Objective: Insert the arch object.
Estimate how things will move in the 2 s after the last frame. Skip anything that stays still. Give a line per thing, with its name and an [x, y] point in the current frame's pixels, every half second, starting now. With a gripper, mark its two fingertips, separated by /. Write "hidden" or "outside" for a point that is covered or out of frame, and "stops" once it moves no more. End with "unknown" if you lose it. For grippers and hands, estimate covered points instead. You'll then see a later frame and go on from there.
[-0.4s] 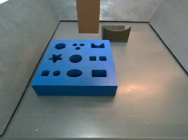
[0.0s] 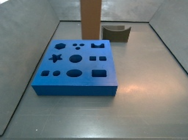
brown arch block: [91, 12] [98, 19] [99, 23] [99, 29] [100, 34]
robot gripper: outside [89, 10]/[108, 11] [90, 14]/[109, 14] [91, 20]/[109, 21] [92, 26]/[109, 27]

